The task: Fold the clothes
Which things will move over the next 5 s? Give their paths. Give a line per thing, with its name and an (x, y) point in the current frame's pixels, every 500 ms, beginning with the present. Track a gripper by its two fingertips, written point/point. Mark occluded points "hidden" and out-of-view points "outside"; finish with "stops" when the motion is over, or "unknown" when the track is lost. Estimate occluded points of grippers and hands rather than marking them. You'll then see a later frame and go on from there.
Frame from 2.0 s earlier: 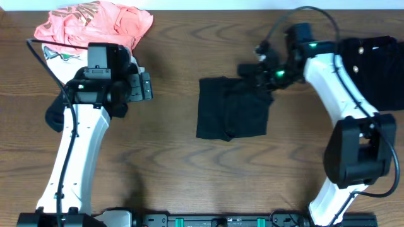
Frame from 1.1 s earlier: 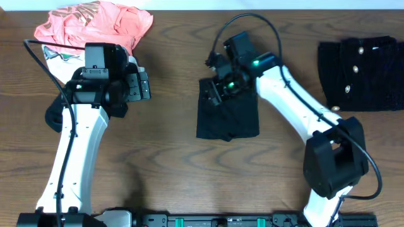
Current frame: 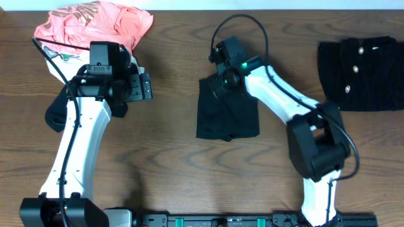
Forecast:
black shirt with white logo: (228, 106) (228, 106) (228, 106) (228, 106) (225, 107) (223, 108) (223, 108) (221, 108) (217, 108) (194, 115) (206, 102)
robot's right gripper: (212, 87)/(226, 82) (208, 91)/(225, 85) (219, 98)/(235, 93) (207, 125)/(222, 119) (200, 129)/(215, 123) (207, 95)/(229, 91) (242, 98)/(267, 103) (235, 99)/(256, 104) (219, 100)/(236, 105) (210, 112)/(212, 113) (221, 96)/(221, 96)

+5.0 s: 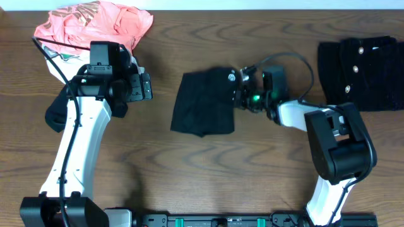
black shirt with white logo: (206, 102) (215, 101) (224, 100) (231, 99) (231, 99) (231, 99) (231, 99) (232, 97) (239, 88) (250, 83) (253, 83)
robot's left gripper: (118, 89)/(148, 87) (122, 92)/(151, 89) (129, 89)/(158, 88) (163, 85)/(189, 88) (174, 79)/(198, 82) (149, 79)/(174, 78) (143, 79)/(167, 77) (143, 81)/(167, 78) stops
robot's right gripper: (221, 96)/(221, 96) (234, 90)/(235, 90) (246, 91)/(247, 91) (238, 96)/(261, 96) (244, 87)/(266, 89) (252, 99)/(256, 99) (246, 120)/(246, 120) (251, 121)/(251, 121) (273, 93)/(273, 93) (293, 70)/(295, 71) (254, 66)/(274, 66)

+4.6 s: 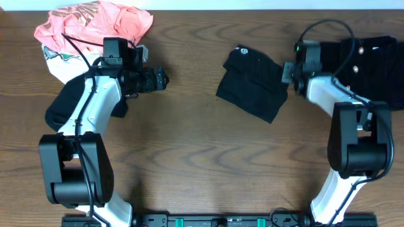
black shirt with white logo: (253, 83) (253, 83) (253, 83) (267, 78) (280, 72) (288, 66) (292, 63) (291, 63) (279, 72) (264, 87) (273, 89)
robot's left gripper: (143, 82)/(167, 79) (143, 83)/(167, 80) (143, 82)/(167, 80) (143, 83)/(167, 80) (143, 83)/(167, 80) (143, 83)/(167, 81) (143, 83)/(167, 81) (143, 83)/(167, 81) (138, 83)/(163, 81) (118, 85)/(143, 80) (117, 85)/(143, 81)
robot's right gripper: (290, 66)/(299, 67) (243, 73)/(260, 72) (231, 92)/(245, 90) (245, 105)/(262, 102) (285, 71)/(300, 69) (268, 75)/(285, 73) (267, 50)/(285, 50) (259, 71)/(273, 72) (248, 87)/(259, 87) (240, 116)/(254, 112) (267, 118)/(285, 116)

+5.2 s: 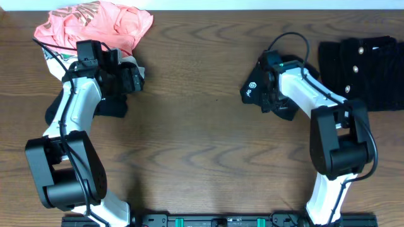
black shirt with white logo: (279, 84) (278, 84) (278, 84) (278, 84) (278, 84) (277, 82) (280, 78) (291, 70) (302, 62) (323, 52) (348, 52)
robot's right gripper: (271, 108)/(290, 106) (254, 106)/(280, 105) (288, 86)/(313, 98) (288, 97)/(308, 112) (290, 93)/(307, 106) (284, 83)/(295, 92) (286, 89)/(286, 89) (285, 92)/(285, 92) (306, 56)/(306, 56) (329, 39)/(329, 39) (366, 43)/(366, 43)

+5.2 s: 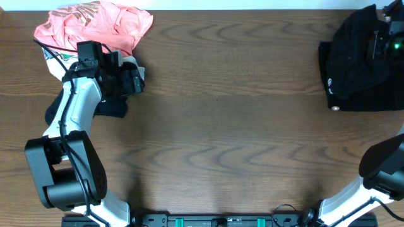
black shirt with white logo: (357, 54) (358, 62) (365, 64) (375, 66) (375, 69) stops
robot's left gripper: (118, 89)/(143, 84) (118, 89)/(143, 84) (118, 90)/(143, 85) (118, 90)/(143, 85) (118, 90)/(143, 85) (118, 90)/(143, 85) (107, 75)/(136, 71) (96, 83)/(129, 80) (97, 89)/(131, 86) stops
robot's right gripper: (368, 43)/(368, 43) (373, 52)/(373, 52) (386, 57)/(387, 57) outside outside (400, 52)/outside (354, 33)/(367, 36) (313, 59)/(347, 57) (273, 74)/(304, 66) (267, 77)/(297, 68) (275, 82)/(309, 71)

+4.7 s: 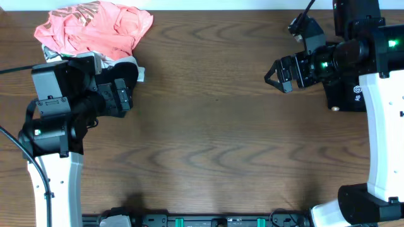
robot's left gripper: (97, 89)/(131, 86) (97, 89)/(131, 86) (97, 89)/(131, 86) (97, 89)/(131, 86) (97, 89)/(131, 86) (97, 89)/(131, 86) (97, 89)/(131, 86) (97, 89)/(131, 86) (97, 89)/(131, 86) (79, 84)/(118, 82) (94, 113)/(130, 113)
robot's right gripper: (267, 77)/(297, 68) (286, 93)/(323, 78) (293, 98)/(335, 81) (286, 128)/(324, 114) (287, 129)/(323, 121) (293, 128)/(328, 123) stops

